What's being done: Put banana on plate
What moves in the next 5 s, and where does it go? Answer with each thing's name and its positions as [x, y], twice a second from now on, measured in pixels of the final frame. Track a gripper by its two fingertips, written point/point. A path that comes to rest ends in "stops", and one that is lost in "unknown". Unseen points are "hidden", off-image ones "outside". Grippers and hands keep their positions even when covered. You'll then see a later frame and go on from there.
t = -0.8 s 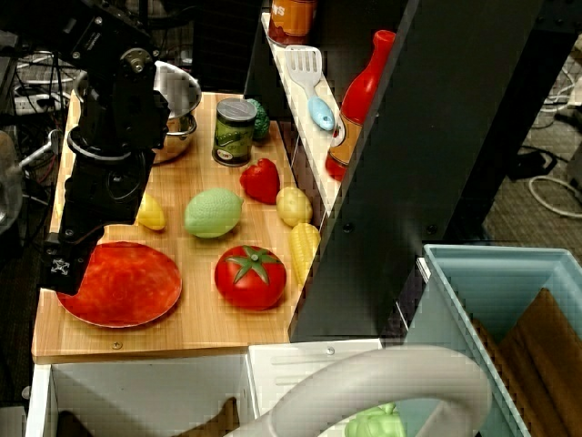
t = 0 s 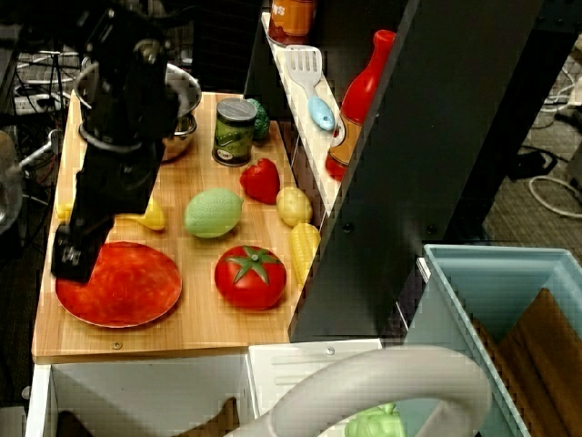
yellow banana: [112, 204] [112, 204] [112, 204] [112, 204] [112, 204] [112, 207] [112, 208] [110, 198] [103, 174] [53, 188] [5, 231]
black robot gripper: [71, 277]/[90, 218] [93, 212]/[106, 163] [115, 168]/[124, 125] [115, 186]/[124, 141] [107, 205]/[117, 160] [107, 223]/[116, 179] [111, 230]/[119, 193] [111, 220]/[117, 186] [105, 196]/[112, 162] [45, 210]/[57, 175] [0, 252]/[7, 214]

